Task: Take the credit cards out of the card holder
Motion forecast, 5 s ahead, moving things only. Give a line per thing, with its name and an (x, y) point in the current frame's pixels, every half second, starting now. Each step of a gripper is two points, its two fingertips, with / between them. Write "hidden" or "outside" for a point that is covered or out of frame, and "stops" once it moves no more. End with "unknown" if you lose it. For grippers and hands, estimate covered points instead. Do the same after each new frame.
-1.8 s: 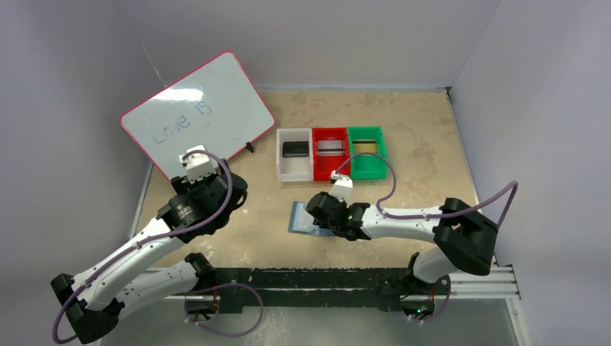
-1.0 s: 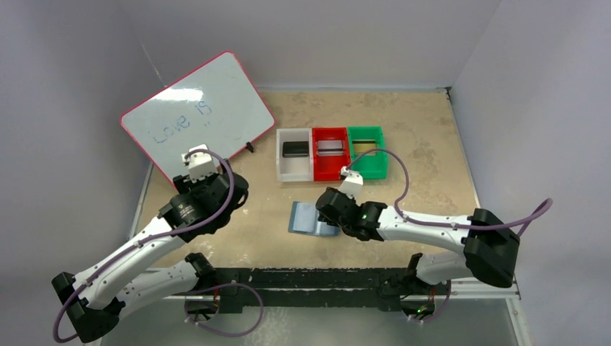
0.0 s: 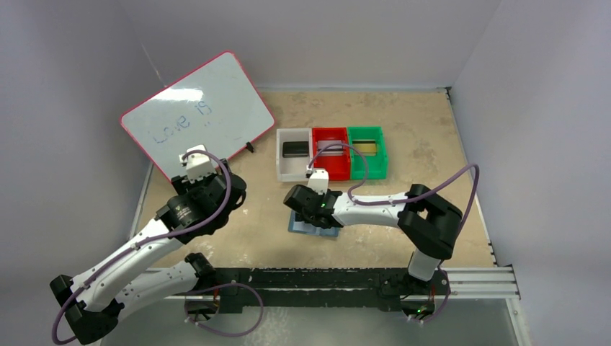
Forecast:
robot's left gripper: (196, 186)/(222, 175) (201, 187)/(227, 176) (202, 187)/(227, 176) (199, 186)/(225, 175) (200, 186)/(225, 175) (227, 188)/(250, 179) (291, 204)/(309, 201) (307, 209)/(323, 204) (317, 210)/(327, 204) (330, 209)/(337, 205) (318, 202)/(329, 199)
robot's right gripper: (298, 212)/(313, 212) (302, 211)/(310, 212) (291, 210)/(311, 211) (298, 214)/(317, 215) (303, 216)/(313, 217) (307, 220)/(311, 220) (314, 217)/(318, 218) (316, 218)/(320, 219) (321, 217)/(328, 220) (338, 212)/(346, 216) (341, 207)/(347, 210)

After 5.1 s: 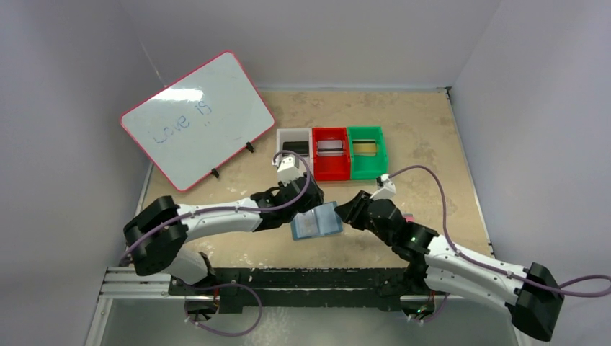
robot's left gripper: (309, 196)/(321, 192) (274, 203)/(285, 198) (283, 212)/(291, 209) (293, 218)/(300, 216) (297, 221)/(303, 219) (298, 220)/(299, 219) (298, 217)/(298, 217) (295, 217)/(295, 217) (292, 216)/(292, 216) (303, 215)/(304, 214) (304, 218)/(304, 218)
robot's right gripper: (335, 208)/(342, 210) (313, 210)/(320, 211) (311, 210)/(316, 211) (310, 213)/(314, 214) (311, 217)/(313, 217) (312, 219)/(312, 219) stops

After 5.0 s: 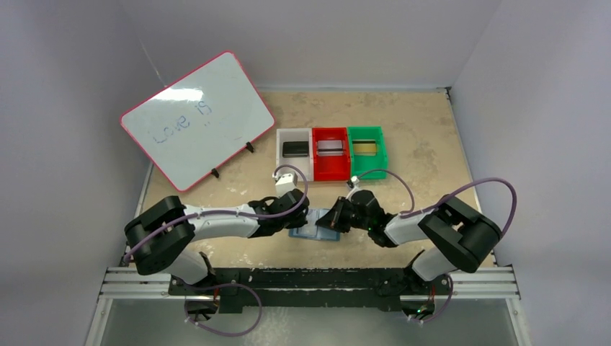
silver credit card: (308, 223) (312, 222) (314, 221) (315, 221) (316, 221) stops
robot's left gripper: (304, 218)/(304, 218) (302, 217)/(302, 217) (302, 217)/(302, 217) (301, 217)/(301, 217) (297, 218)/(297, 218) (291, 219)/(291, 219) (304, 217)/(304, 217) stops

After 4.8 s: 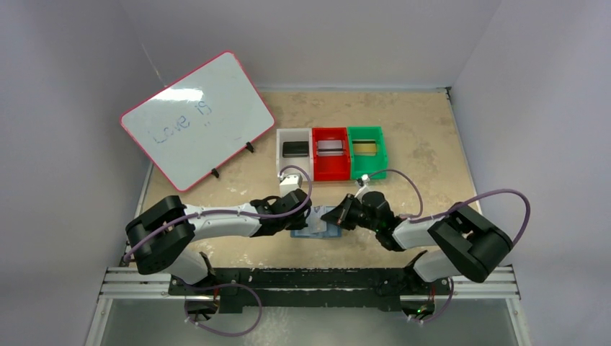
silver credit card: (318, 219) (324, 216) (328, 208) (334, 192) (335, 167) hidden hidden hidden hidden hidden hidden
robot's left gripper: (304, 220)/(304, 220) (304, 220)/(304, 220) (300, 212)/(303, 212) (257, 187)/(273, 182) (207, 184)/(230, 173) (197, 184)/(220, 171) (195, 184)/(220, 171) stops
robot's right gripper: (321, 216)/(321, 216) (327, 212)/(327, 212) (330, 206)/(330, 206) (338, 192)/(338, 192) (340, 167)/(340, 167) (339, 151)/(339, 151) (334, 146)/(334, 146) (332, 140)/(332, 140) stops

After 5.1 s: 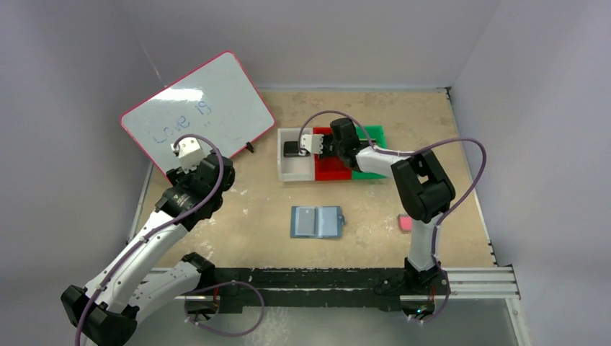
robot's right gripper: (329, 137)/(329, 137) (329, 139)/(330, 134) (331, 142)/(332, 135) (330, 145)/(332, 132) (327, 144)/(331, 129) (324, 131)/(332, 121) (328, 141)/(328, 141) (326, 153)/(326, 153) (328, 149)/(328, 149) (317, 143)/(327, 141) (317, 175)/(343, 177)

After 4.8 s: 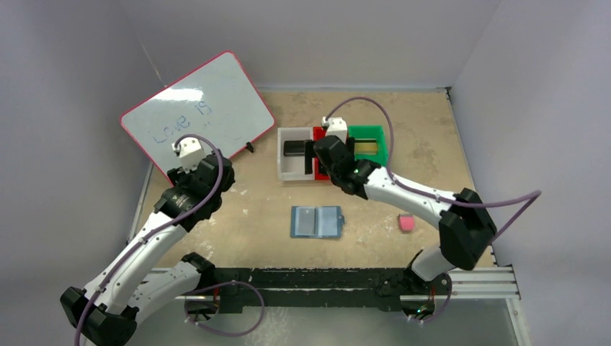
robot's left gripper: (193, 184)/(219, 171) (190, 183)/(215, 169) (189, 183)/(215, 169) (189, 183)/(215, 169) (191, 184)/(217, 170) (226, 187)/(249, 176) (268, 198)/(287, 190) (287, 206)/(304, 199) (298, 206)/(314, 199) (302, 210)/(316, 203) (305, 209)/(315, 204)
robot's right gripper: (310, 157)/(338, 156) (301, 198)/(323, 200) (296, 219)/(313, 221) (295, 220)/(310, 221) (295, 218)/(304, 218) (298, 214)/(303, 215) (301, 215)/(306, 217) stops

